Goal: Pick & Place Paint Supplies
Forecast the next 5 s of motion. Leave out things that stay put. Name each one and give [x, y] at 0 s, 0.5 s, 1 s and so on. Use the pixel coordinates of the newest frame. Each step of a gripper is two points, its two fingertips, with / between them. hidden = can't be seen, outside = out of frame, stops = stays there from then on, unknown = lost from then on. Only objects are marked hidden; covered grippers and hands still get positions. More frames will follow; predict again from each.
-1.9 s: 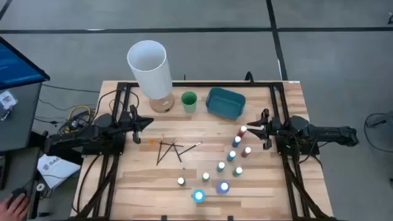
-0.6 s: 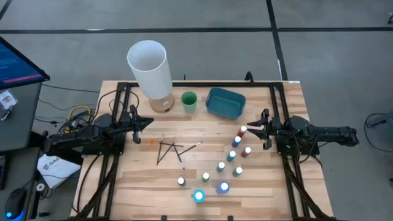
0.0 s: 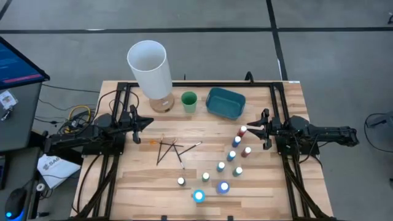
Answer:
robot's left gripper: [153, 120]/[153, 120] [153, 120]/[153, 120] [153, 119]/[153, 120] [152, 117]/[152, 117] [148, 110]/[148, 110] [151, 109]/[151, 109] [156, 114]/[157, 115] stops
robot's right gripper: [247, 129]/[247, 124] [247, 129]/[247, 124] [247, 129]/[247, 124] [248, 128]/[247, 124] [247, 128]/[247, 124] [247, 128]/[247, 124] [248, 128]/[247, 124] [249, 126]/[249, 122] [249, 121]/[249, 117] [249, 111]/[251, 107] [248, 111]/[252, 107]

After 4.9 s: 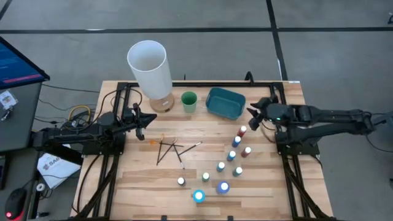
red paint bottle with white cap: [242, 131] [242, 131] hidden hidden hidden hidden hidden hidden [236, 108] [230, 103] [222, 96]
robot's right gripper: [247, 108]/[251, 105] [243, 126]/[249, 119] [241, 131]/[247, 123] [241, 129]/[247, 122] [240, 130]/[246, 123] [240, 132]/[245, 125] [242, 130]/[245, 125] [241, 128]/[243, 124] [239, 109]/[242, 106] [236, 91]/[239, 88] [222, 94]/[225, 90]

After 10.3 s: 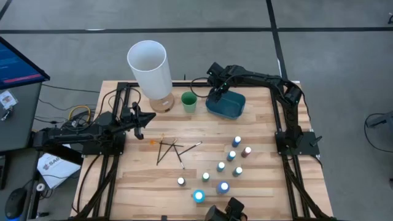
blue paint bottle with white cap: [236, 142] [236, 142] [236, 142] [236, 142] [236, 142] hidden hidden hidden hidden [231, 116] [227, 97]
robot's right gripper: [214, 95]/[219, 90] [213, 93]/[218, 87] [226, 98]/[231, 92] [241, 117]/[247, 111] [235, 135]/[240, 128] [235, 142]/[239, 134] [236, 144]/[239, 137] [236, 141]/[238, 138] [236, 137]/[238, 133] [232, 110]/[234, 105] [230, 95]/[232, 91]

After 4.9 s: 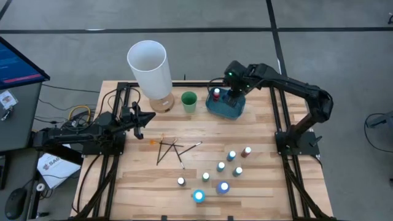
robot's right gripper: [229, 95]/[231, 91] [227, 97]/[230, 93] [225, 96]/[227, 93] [224, 98]/[226, 95] [224, 96]/[226, 93] [223, 96]/[225, 93] [223, 96]/[225, 93] [223, 96]/[226, 93] [222, 96]/[225, 92] [225, 97]/[229, 90] [240, 116]/[245, 110]

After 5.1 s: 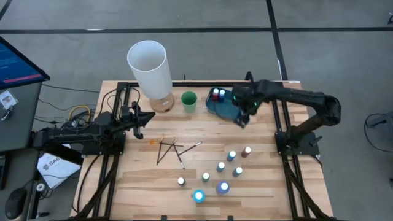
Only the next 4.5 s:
brown paint bottle with white cap: [246, 152] [246, 152] hidden hidden hidden [239, 134] [232, 108] [228, 99] hidden hidden
robot's right gripper: [242, 121]/[247, 114] [245, 144]/[250, 137] [245, 154]/[250, 146] [246, 153]/[249, 147] [248, 152]/[250, 148] [243, 135]/[245, 131] [234, 102]/[236, 98] [232, 101]/[233, 97] [231, 98]/[233, 95] [229, 98]/[231, 94]

